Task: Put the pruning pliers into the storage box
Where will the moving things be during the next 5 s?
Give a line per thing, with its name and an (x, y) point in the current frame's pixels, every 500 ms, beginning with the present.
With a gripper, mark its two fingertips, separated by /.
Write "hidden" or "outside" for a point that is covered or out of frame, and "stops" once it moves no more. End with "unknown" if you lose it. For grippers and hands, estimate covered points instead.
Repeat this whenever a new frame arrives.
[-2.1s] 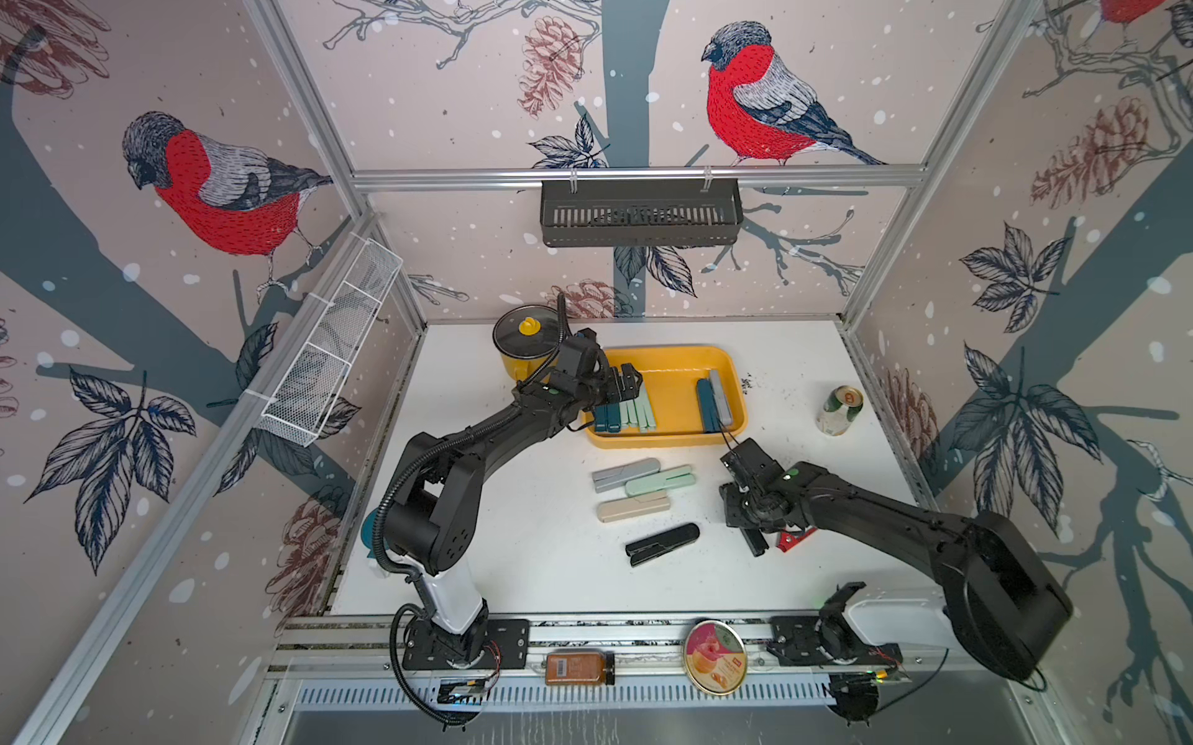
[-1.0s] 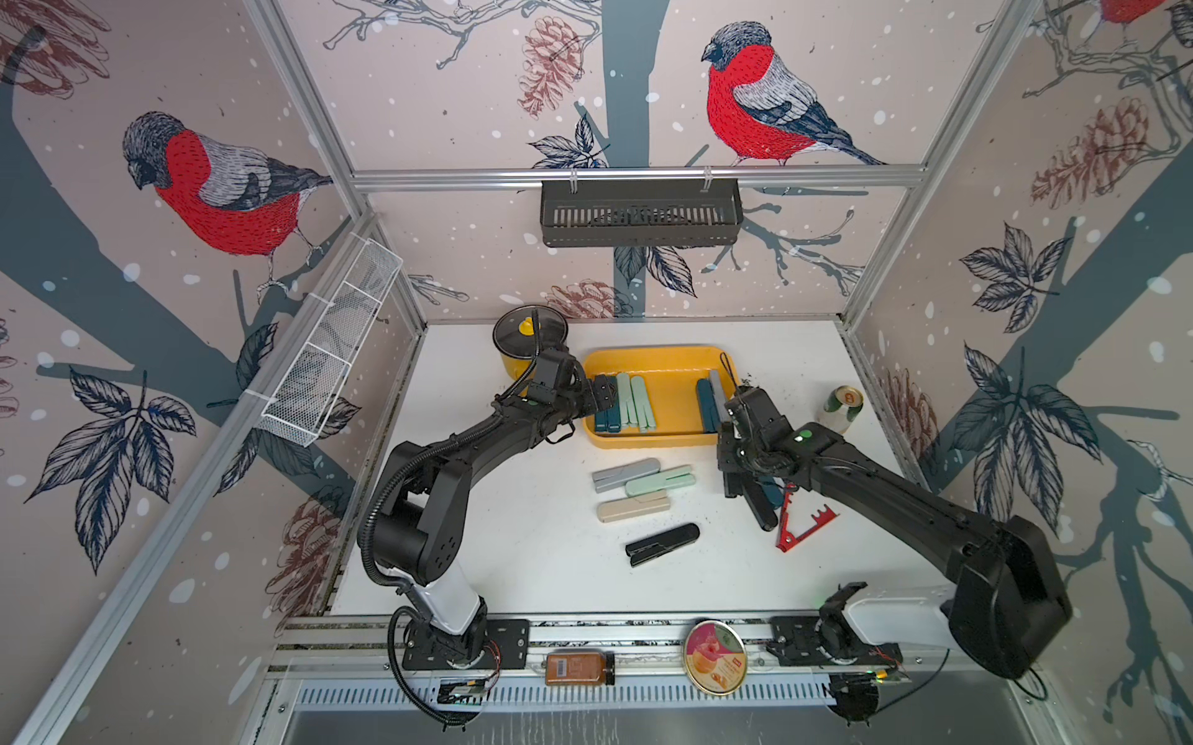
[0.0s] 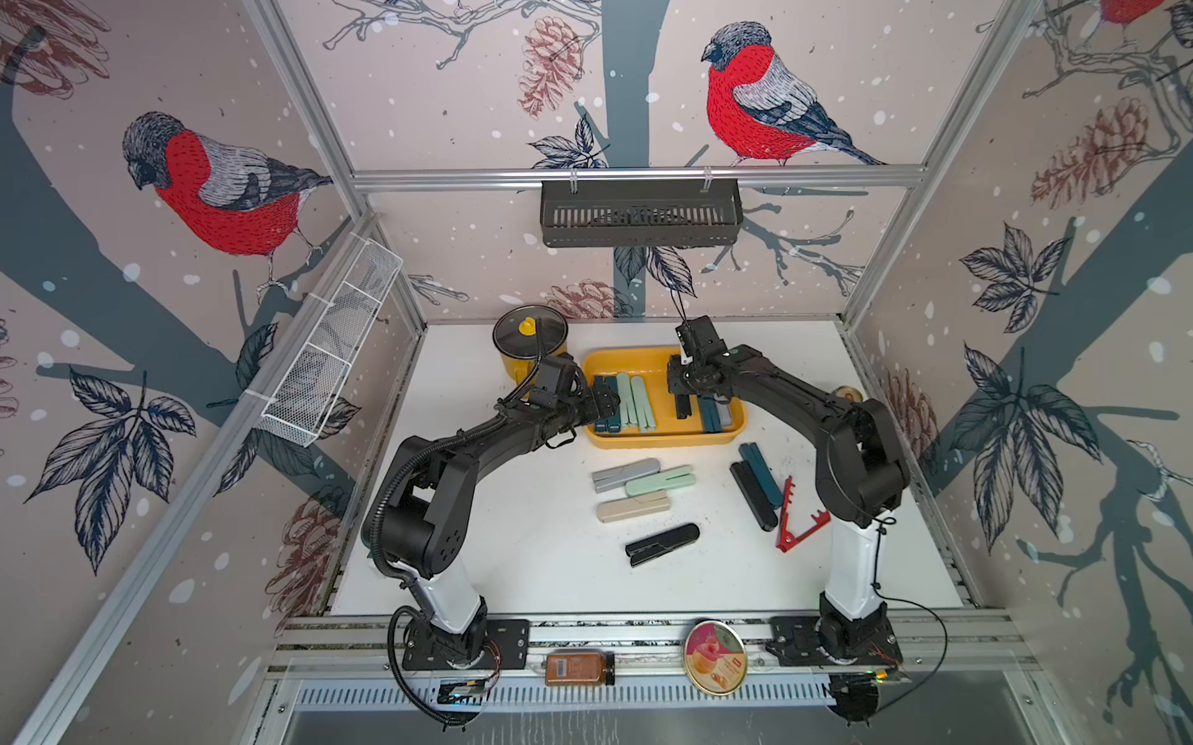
robot's right gripper: (672, 380)/(684, 380) (655, 391)/(666, 390) (652, 395)/(668, 395) (652, 392)/(678, 393) (641, 395)/(672, 400) (637, 394)/(667, 401) (635, 397)/(664, 405) (633, 394)/(663, 403) (641, 392)/(671, 401) (657, 387)/(690, 395) (698, 401)/(737, 404)

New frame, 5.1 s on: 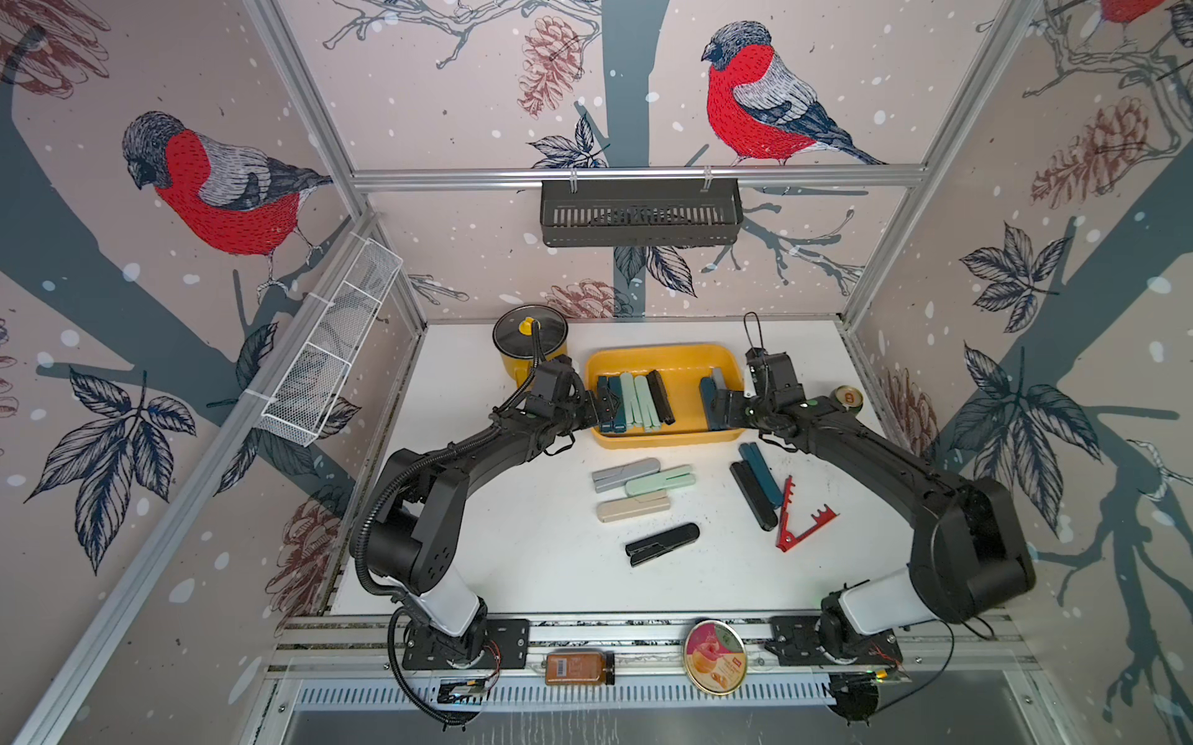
black pruning pliers: (753, 495) (753, 495) (753, 495) (751, 497) (745, 499) (743, 498) (741, 483) (739, 459) (734, 435) (710, 414) (692, 398)
robot's right gripper: (712, 405)/(752, 409) (749, 439)/(788, 443) (737, 467)/(770, 470) (731, 489)/(761, 492) (725, 493)/(754, 497) (727, 492)/(755, 494) (732, 482)/(746, 483) (734, 463)/(748, 465) (724, 418)/(739, 418) (692, 382)/(705, 381) (682, 390)/(695, 389)

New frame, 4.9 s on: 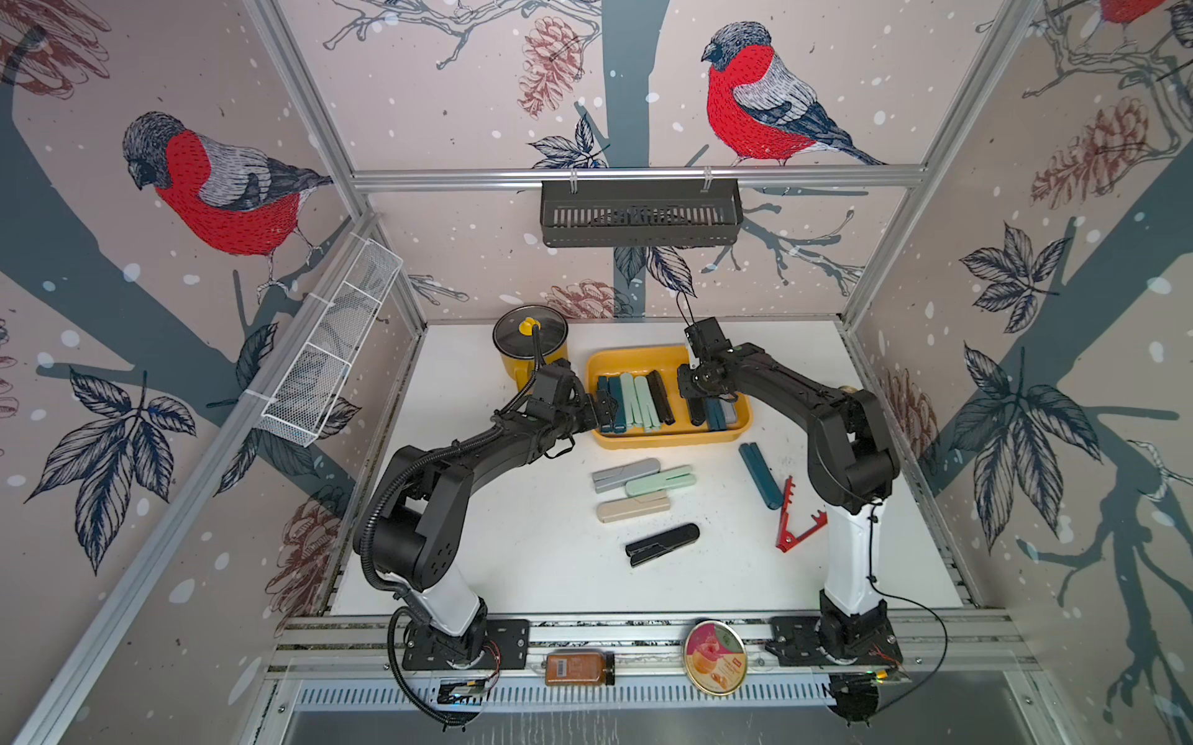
robot's right gripper: (683, 388)/(695, 387) (682, 397)/(695, 396) (682, 398)/(698, 396) (678, 386)/(698, 385) (677, 386)/(697, 383) (684, 387)/(703, 384) (665, 381)/(691, 379) (650, 386)/(672, 388) (651, 390)/(664, 393) (651, 393)/(662, 396) (652, 386)/(673, 390)

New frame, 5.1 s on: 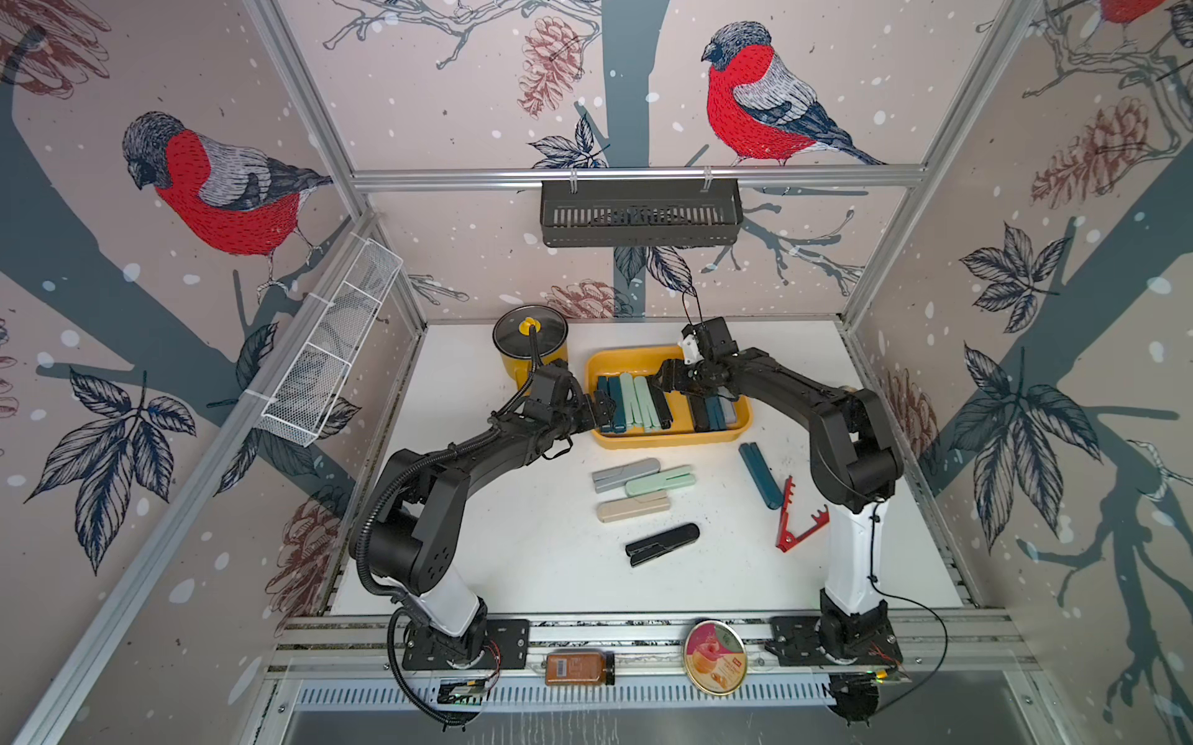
black pruning pliers: (662, 544) (662, 544) (662, 544) (662, 544) (662, 542) (662, 536) (686, 488) (733, 415) (774, 395) (777, 421) (777, 421)
robot's right gripper: (653, 382)/(677, 387) (668, 420)/(697, 408) (655, 521)/(669, 483) (661, 561)/(668, 519) (657, 562)/(661, 526) (659, 545)/(662, 528) (669, 488)/(677, 474) (726, 406)/(740, 402) (766, 393)/(781, 393) (772, 417)/(785, 419) (769, 419)/(786, 420)

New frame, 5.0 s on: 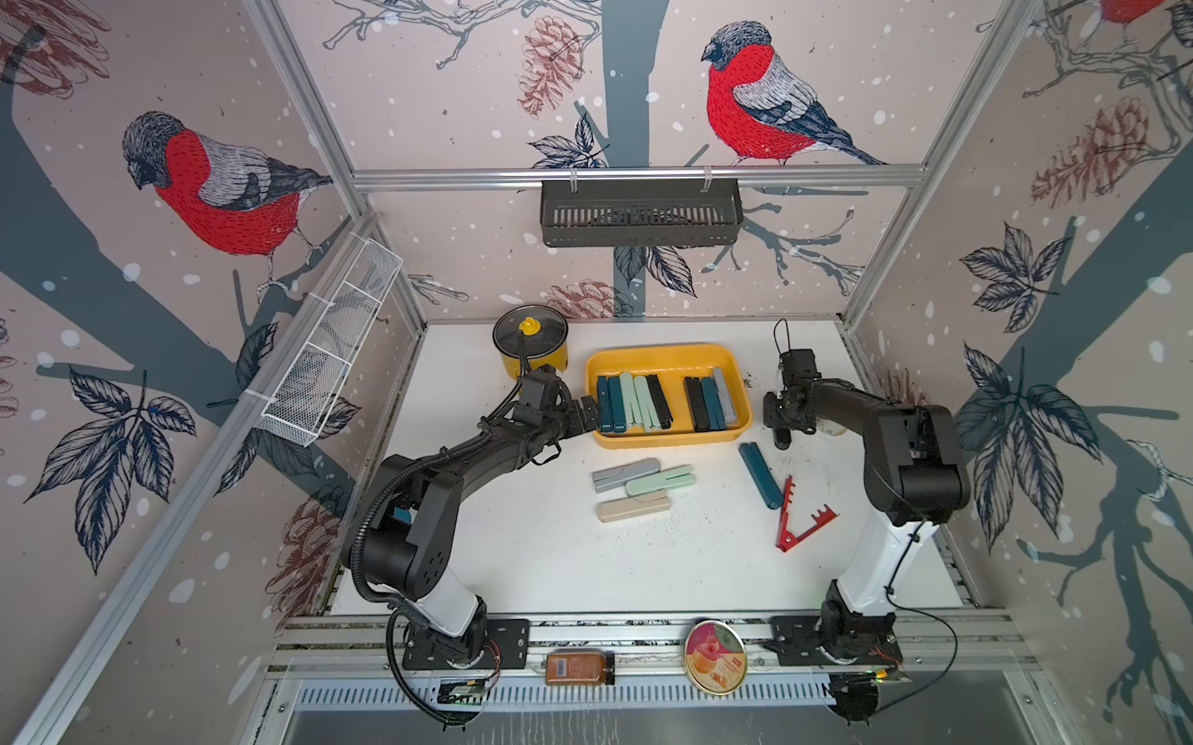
black pruning pliers: (777, 421) (785, 402) (718, 376) (695, 383) (683, 397) (679, 402) stops
robot's right gripper: (769, 419)/(786, 420) (777, 399)/(791, 401) (713, 366)/(725, 367) (673, 385)/(685, 384) (671, 400)/(683, 399) (672, 401)/(687, 400) (670, 395)/(688, 394) stops

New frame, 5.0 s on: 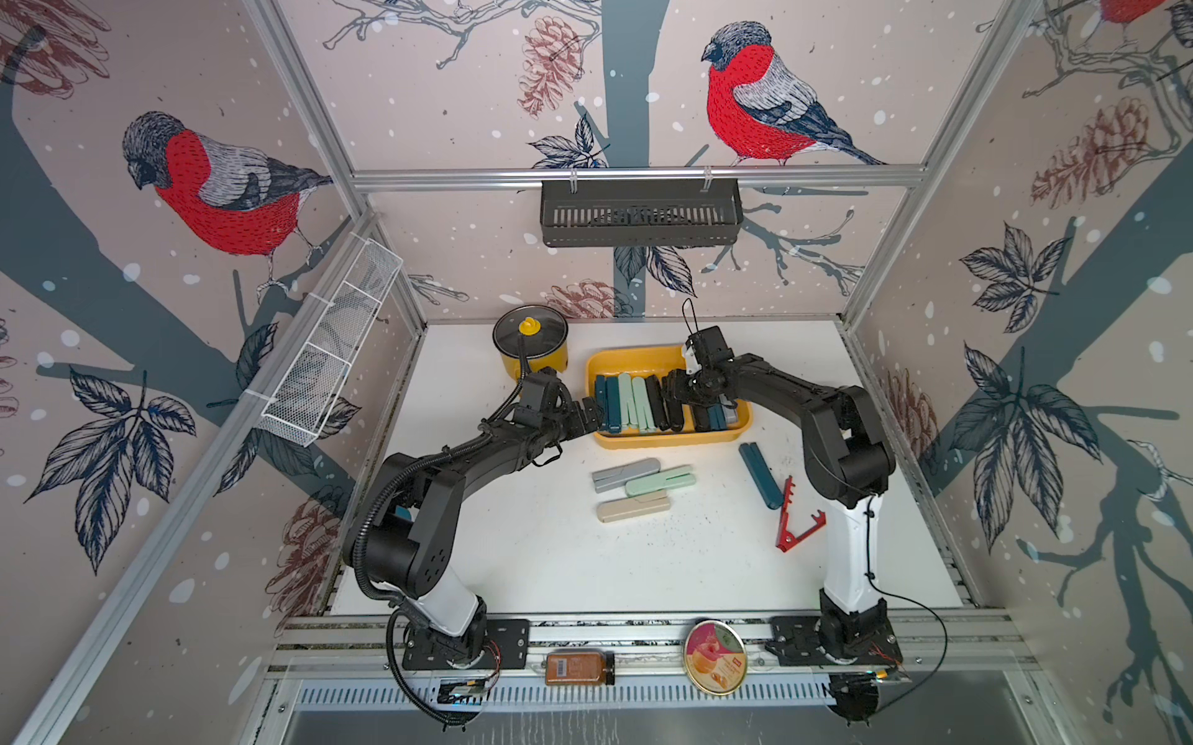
beige pruning pliers: (634, 507) (634, 507) (634, 507) (634, 507) (634, 507) (634, 507) (636, 511) (642, 519) (645, 504) (644, 461) (643, 418)
robot's left gripper: (568, 425)/(603, 412) (568, 425)/(603, 412) (568, 426)/(603, 412) (568, 424)/(603, 411) (586, 426)/(626, 428) (618, 476)/(649, 500) (623, 500)/(649, 526) (641, 510)/(659, 530) (645, 518)/(654, 527) (661, 493)/(672, 503) (648, 400)/(661, 406)
robot's right gripper: (661, 393)/(682, 398) (653, 392)/(680, 398) (648, 393)/(674, 399) (647, 387)/(679, 394) (664, 379)/(701, 383) (687, 374)/(726, 378) (698, 373)/(737, 378) (706, 375)/(744, 381) (718, 377)/(756, 385) (731, 379)/(768, 390) (735, 385)/(772, 396)

